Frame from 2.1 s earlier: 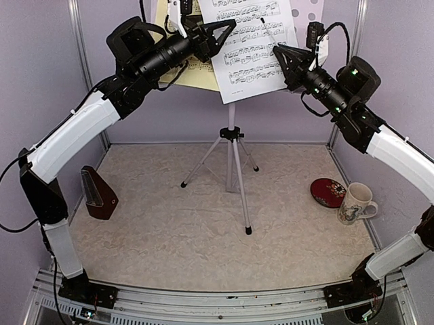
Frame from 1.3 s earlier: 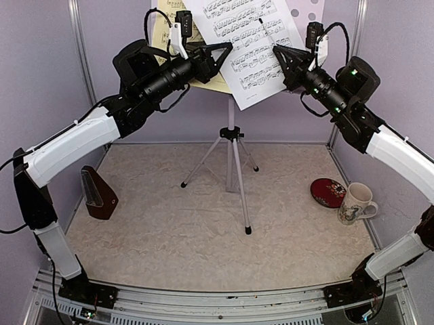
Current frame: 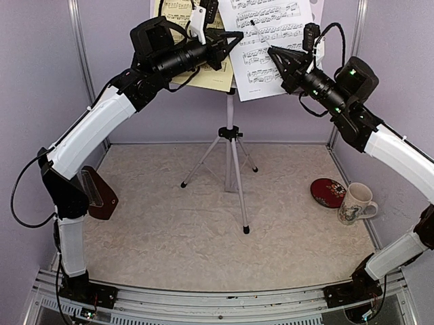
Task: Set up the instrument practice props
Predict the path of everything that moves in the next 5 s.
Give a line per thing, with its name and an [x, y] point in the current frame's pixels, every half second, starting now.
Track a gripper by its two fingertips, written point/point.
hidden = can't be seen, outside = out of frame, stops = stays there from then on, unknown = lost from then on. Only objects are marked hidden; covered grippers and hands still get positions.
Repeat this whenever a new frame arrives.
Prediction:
white sheet music: [269, 45] [270, 46] [271, 45] [271, 45] [271, 45] [271, 45] [273, 44] stops
robot's left gripper: [241, 35]/[241, 35] [239, 34]/[244, 37] [236, 40]/[248, 46] [238, 47]/[248, 51] [239, 52]/[248, 56] [240, 57]/[247, 59] [242, 46]/[242, 46] [246, 46]/[246, 46] [245, 46]/[245, 46] stops
robot's right gripper: [269, 50]/[269, 50] [264, 54]/[273, 48] [298, 41]/[311, 37] [310, 56]/[326, 55] [318, 60]/[329, 60] [314, 62]/[317, 62] [313, 65]/[314, 65] [312, 74]/[312, 74] stops

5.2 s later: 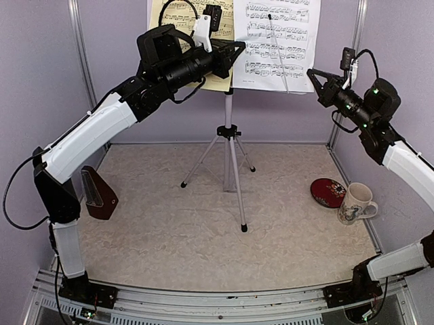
white sheet music: [275, 45] [275, 45] [275, 45] [275, 45] [275, 45] [275, 45] [274, 44] [271, 43] [266, 40] [260, 37] [264, 37]
tripod music stand: [229, 108] [229, 108] [229, 108] [229, 108] [229, 108] [229, 108] [229, 107] [227, 105] [224, 98] [221, 94] [225, 93]
robot's left gripper: [242, 45]/[243, 45] [228, 31]/[240, 33] [201, 43]/[224, 49] [146, 102]/[166, 103] [165, 166]/[183, 169] [187, 158]/[202, 167] [199, 147]/[209, 156] [204, 150]/[206, 153] [202, 147]/[204, 149] [198, 138]/[200, 140] [187, 142]/[201, 152]
robot's right gripper: [310, 71]/[310, 71] [306, 72]/[313, 72] [312, 69]/[327, 67] [298, 128]/[311, 127] [250, 189]/[262, 187] [234, 187]/[246, 184] [231, 203]/[241, 199] [237, 199]/[238, 198] [244, 189]/[246, 188] [240, 176]/[242, 175] [241, 177]/[248, 173]

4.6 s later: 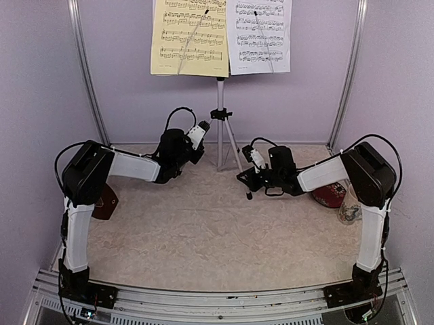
yellow sheet music: [190, 38] [197, 38] stops
brown wooden metronome: [99, 194] [99, 194] [99, 194] [99, 194] [99, 194] [101, 194] [111, 192] [160, 194] [205, 200] [213, 201] [213, 201]
robot's left gripper: [198, 138]/[201, 141] [185, 143]/[201, 153] [135, 124]/[163, 121] [71, 151]/[95, 137] [72, 169]/[97, 160] [82, 175]/[102, 171] [92, 174]/[103, 171] [141, 172]/[154, 171] [191, 177]/[205, 176] [199, 168]/[223, 167] [164, 180]/[177, 178]
robot's right gripper: [240, 176]/[242, 175] [240, 177]/[251, 173] [243, 170]/[261, 165] [245, 172]/[262, 166] [244, 168]/[260, 163] [243, 166]/[259, 161] [244, 166]/[259, 161] [244, 165]/[259, 160] [243, 165]/[258, 161] [243, 168]/[257, 163] [245, 174]/[260, 170]

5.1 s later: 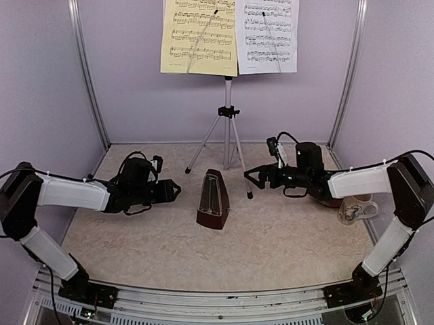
brown wooden metronome: [213, 201] [213, 201] [230, 205] [230, 205] [230, 205] [228, 205] stops
robot's left gripper: [167, 190]/[180, 189] [190, 210]/[199, 212] [216, 225]/[225, 229] [190, 211]/[203, 218] [190, 204]/[207, 221] [204, 207]/[215, 226] [205, 212]/[215, 231] [206, 213]/[215, 228] [207, 214]/[214, 226] [195, 217]/[208, 238] [202, 222]/[206, 227]
robot's right gripper: [245, 175]/[260, 171] [248, 168]/[262, 166] [250, 167]/[263, 167] [222, 169]/[242, 161] [211, 190]/[234, 180] [213, 190]/[229, 181] [217, 187]/[228, 181] [217, 187]/[228, 181] [217, 187]/[228, 181] [220, 178]/[238, 169] [253, 188]/[259, 186]

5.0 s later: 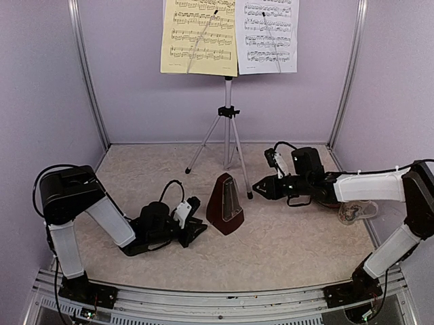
brown wooden metronome: [225, 205] [224, 204] [216, 204] [210, 203] [208, 202] [207, 201] [206, 200] [206, 191] [207, 179] [206, 174] [205, 174]
robot's left gripper: [202, 222]/[206, 227] [207, 211]/[210, 212] [187, 199]/[196, 203] [174, 196]/[194, 209] [192, 181]/[215, 193] [200, 184]/[223, 194] [202, 185]/[219, 195] [202, 155]/[222, 170] [199, 152]/[221, 168] [198, 153]/[220, 167] [196, 150]/[219, 164]
robot's right gripper: [253, 188]/[259, 186] [246, 214]/[250, 213] [231, 227]/[235, 224] [213, 227]/[217, 224] [222, 226]/[227, 220] [232, 218]/[241, 211] [234, 212]/[243, 206] [230, 209]/[239, 200] [221, 206]/[230, 195] [208, 196]/[218, 185] [208, 192]/[215, 185]

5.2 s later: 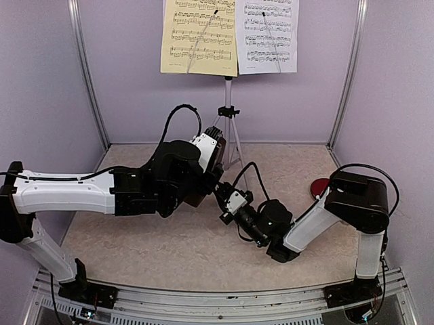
brown wooden metronome: [204, 174] [202, 175] [200, 178] [199, 178] [199, 185] [208, 203] [207, 211] stops
robot's left gripper: [197, 152]/[220, 166] [196, 152]/[219, 166] [194, 158]/[216, 172] [193, 156]/[216, 170] [194, 165]/[214, 178] [207, 189]/[224, 202] [206, 187]/[225, 202] [196, 189]/[213, 205] [195, 184]/[206, 195] [197, 185]/[205, 193] [192, 187]/[200, 195]
robot's right gripper: [211, 189]/[216, 184] [212, 188]/[213, 188] [213, 191]/[213, 190] [214, 188]/[214, 188] [219, 201]/[233, 185] [231, 197]/[246, 182] [224, 184]/[239, 170] [214, 176]/[229, 163] [207, 182]/[221, 171] [205, 183]/[218, 172] [201, 185]/[214, 173]

